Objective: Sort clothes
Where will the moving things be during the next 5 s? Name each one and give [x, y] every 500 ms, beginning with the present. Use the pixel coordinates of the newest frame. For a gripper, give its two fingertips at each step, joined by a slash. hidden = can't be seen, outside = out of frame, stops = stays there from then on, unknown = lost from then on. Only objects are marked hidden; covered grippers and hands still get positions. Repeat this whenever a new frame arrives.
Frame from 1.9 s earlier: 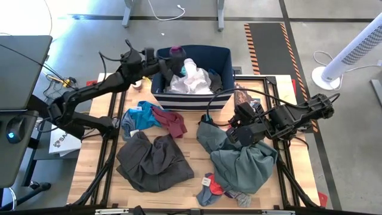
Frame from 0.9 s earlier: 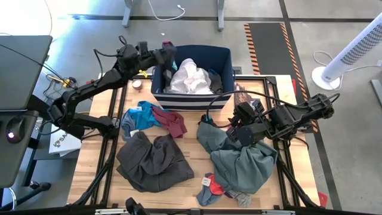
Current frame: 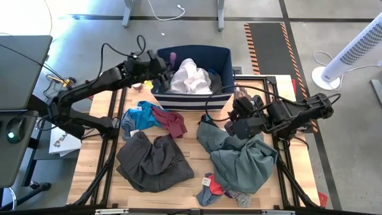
purple and teal sock: [172, 67] [177, 85] [177, 89] [177, 89] [176, 88] [176, 88] [176, 88] [176, 88] hidden hidden hidden
black and teal sock: [207, 121] [207, 121] [207, 121] [207, 121] [207, 122] [208, 123] [212, 121] [216, 115] [211, 110] stops
gray-green garment: [238, 156] [238, 156] [238, 156] [238, 156] [238, 156] [238, 156] [239, 156] [236, 154] [229, 152] stops
robot's left gripper: [171, 64]/[174, 72] [176, 76]/[179, 84] [195, 113]/[196, 121] [198, 117]/[202, 122] [204, 115]/[209, 119] [205, 123]/[208, 126] [216, 127]/[216, 127] [217, 110]/[217, 110] [212, 110]/[213, 110] stops
robot's right gripper: [228, 113]/[233, 108] [228, 111]/[233, 107] [228, 113]/[233, 109] [228, 122]/[233, 118] [230, 128]/[234, 124] [230, 129]/[234, 125] [230, 128]/[234, 124] [229, 122]/[233, 118] [227, 118]/[232, 113] [219, 120]/[223, 115] [216, 121]/[220, 116]

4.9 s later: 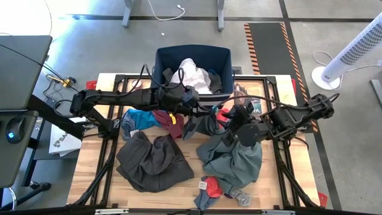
black and teal sock: [211, 112] [211, 113] [208, 117] [207, 120] [207, 123] [206, 125] [206, 124] [205, 123] [195, 97] [182, 64] [177, 65]
robot's left gripper: [210, 112]/[210, 112] [210, 114]/[210, 114] [207, 119]/[207, 121] [205, 118]/[205, 127] [211, 119]/[210, 129] [208, 122]/[207, 130] [208, 125]/[208, 126] [208, 124]/[208, 124] [201, 103]/[201, 103] [183, 59]/[183, 59] [168, 53]/[169, 53]
robot's right gripper: [217, 121]/[221, 115] [212, 120]/[216, 115] [215, 121]/[216, 121] [218, 125]/[218, 125] [209, 125]/[209, 125] [207, 124]/[207, 124] [207, 124]/[207, 124] [207, 128]/[209, 124] [217, 117]/[220, 112] [218, 116]/[221, 111] [223, 115]/[225, 110]

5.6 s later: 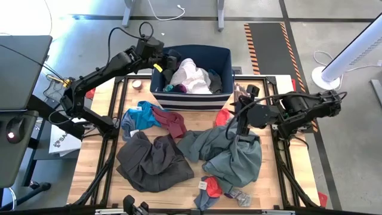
black and teal sock: [171, 66] [170, 70] [169, 73] [169, 76] stops
robot's left gripper: [170, 57]/[173, 58] [170, 59]/[174, 60] [157, 67]/[161, 70] [152, 85]/[155, 88] [161, 104]/[162, 109] [169, 119]/[168, 125] [174, 119]/[173, 125] [175, 121]/[175, 125] [174, 127]/[174, 131] stops
robot's right gripper: [228, 111]/[230, 105] [228, 108]/[230, 103] [223, 106]/[226, 102] [218, 110]/[221, 106] [202, 137]/[204, 133] [196, 157]/[199, 154] [207, 190]/[210, 186] [211, 187]/[213, 183] [210, 186]/[212, 181] [210, 193]/[212, 189] [209, 192]/[211, 187]

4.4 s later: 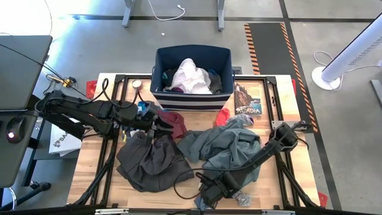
robot's right gripper: [211, 191]/[213, 187] [209, 192]/[211, 188] [215, 199]/[218, 195] [232, 202]/[235, 199] [232, 204]/[234, 201] [230, 200]/[230, 200] [225, 189]/[225, 189] [234, 197]/[239, 193] [237, 200]/[245, 194] [237, 201]/[244, 196] [240, 198]/[241, 198]

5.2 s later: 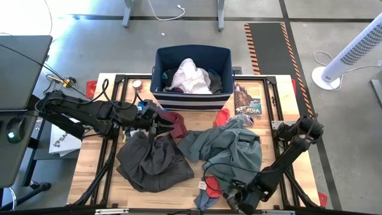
gray and purple sock: [235, 196] [220, 170] [206, 144] [196, 125] [198, 121] [198, 121] [198, 122] [198, 124] [197, 119] [195, 99] [189, 69]
robot's left gripper: [173, 123]/[174, 128] [177, 121]/[178, 125] [188, 127]/[188, 129] [185, 117]/[184, 117] [191, 114]/[190, 114] [196, 119]/[196, 119] [197, 118]/[197, 118] [197, 120]/[197, 120] [198, 118]/[198, 118] [195, 94]/[195, 94] [185, 66]/[185, 66]
robot's right gripper: [237, 202]/[237, 202] [219, 173]/[219, 173] [202, 139]/[202, 138] [199, 126]/[199, 126] [204, 123]/[204, 123] [205, 122]/[205, 122] [205, 123]/[205, 123] [203, 124]/[203, 124] [203, 127]/[206, 122] [219, 124]/[222, 120] [229, 117]/[233, 114]

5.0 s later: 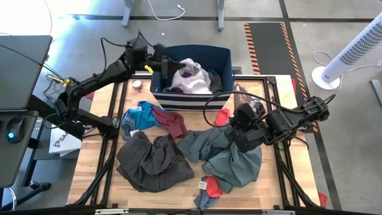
gray and purple sock: [189, 69] [198, 61] [208, 63] [213, 74] [216, 84] stops
robot's left gripper: [185, 66]/[185, 66] [194, 57]/[194, 57] [206, 60]/[206, 60] [209, 64]/[211, 67] [203, 58]/[208, 64] [185, 54]/[190, 61] [170, 56]/[175, 63] [168, 60]/[174, 67] [168, 60]/[174, 67] [171, 64]/[176, 71] [180, 71]/[183, 79]
robot's right gripper: [229, 117]/[233, 114] [235, 114]/[239, 112] [233, 116]/[237, 114] [233, 117]/[237, 115] [241, 114]/[245, 113] [238, 119]/[242, 118] [243, 121]/[247, 120] [247, 115]/[251, 115] [248, 124]/[251, 124] [241, 127]/[241, 127] [235, 111]/[235, 111]

